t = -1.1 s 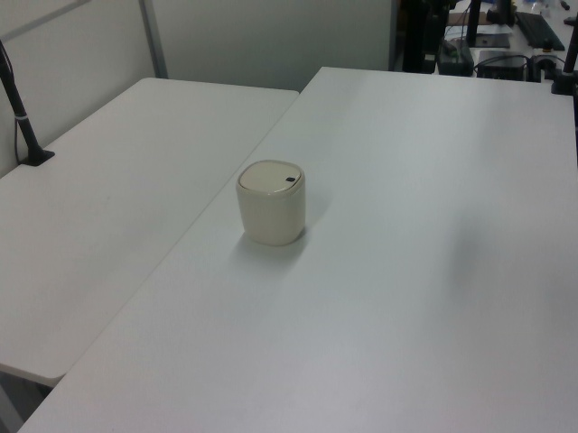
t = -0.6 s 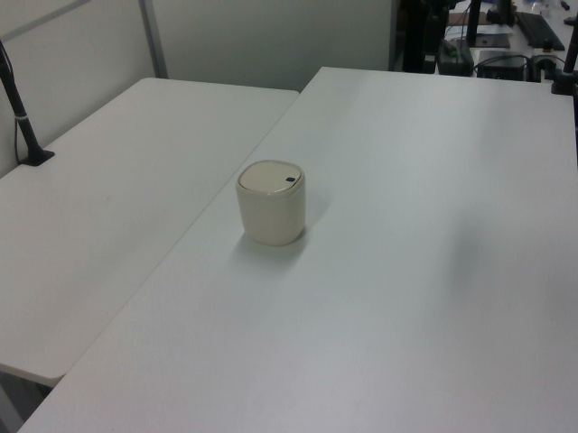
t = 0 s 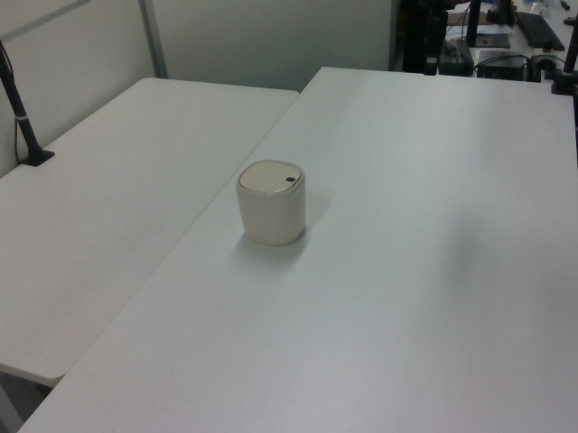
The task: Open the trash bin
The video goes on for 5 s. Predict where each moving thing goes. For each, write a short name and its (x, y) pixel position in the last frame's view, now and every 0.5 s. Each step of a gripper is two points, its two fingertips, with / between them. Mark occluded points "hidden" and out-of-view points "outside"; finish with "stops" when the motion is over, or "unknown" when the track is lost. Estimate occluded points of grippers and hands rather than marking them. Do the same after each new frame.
gripper: (433, 57)/(429, 75) (405, 79)/(405, 95) (352, 103)/(351, 104) (309, 130)/(309, 130) (289, 167)/(289, 167) (283, 176)/(283, 176) (282, 178)/(282, 178) (287, 136)/(287, 136) (349, 91)/(334, 95) (420, 63)/(393, 75) (431, 51)/(419, 66)

